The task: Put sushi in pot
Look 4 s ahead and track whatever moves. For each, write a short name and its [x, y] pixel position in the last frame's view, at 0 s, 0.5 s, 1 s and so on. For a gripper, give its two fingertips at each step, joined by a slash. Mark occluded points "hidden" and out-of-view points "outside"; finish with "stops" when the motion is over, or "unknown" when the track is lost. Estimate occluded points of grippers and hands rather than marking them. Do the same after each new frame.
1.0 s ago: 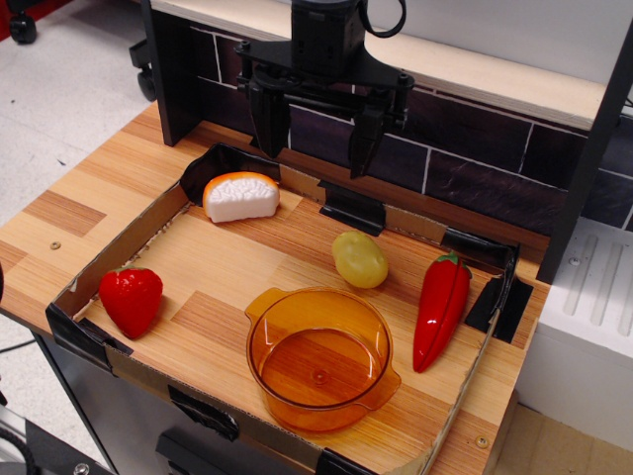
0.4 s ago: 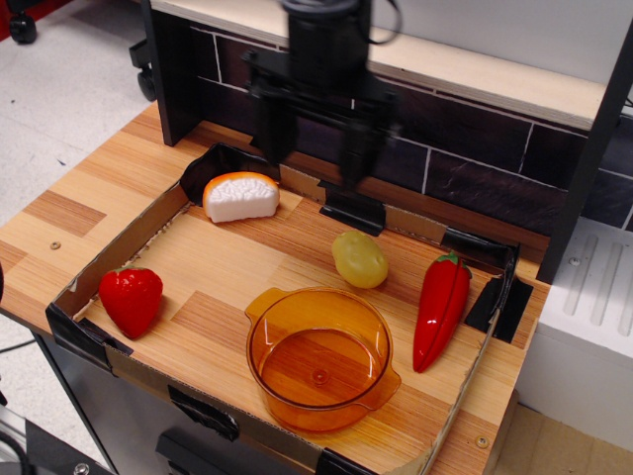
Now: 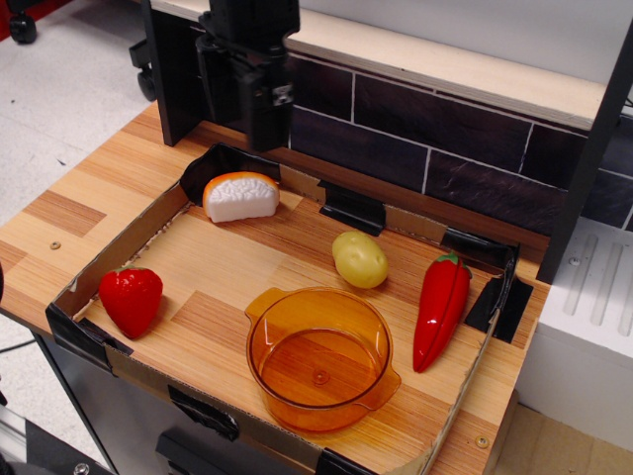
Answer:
orange and white toy sushi: [241, 197] [241, 197] [241, 197] [241, 198] [243, 205] [292, 221] [341, 237] [329, 319] [318, 373]
black robot gripper: [226, 123]/[264, 149] [226, 137]/[223, 179] [229, 161]/[219, 211] [239, 172]/[232, 221] [244, 192]/[240, 228] [292, 209]/[286, 245] [340, 227]/[331, 262] [332, 296]/[320, 337] [326, 329]/[311, 377]

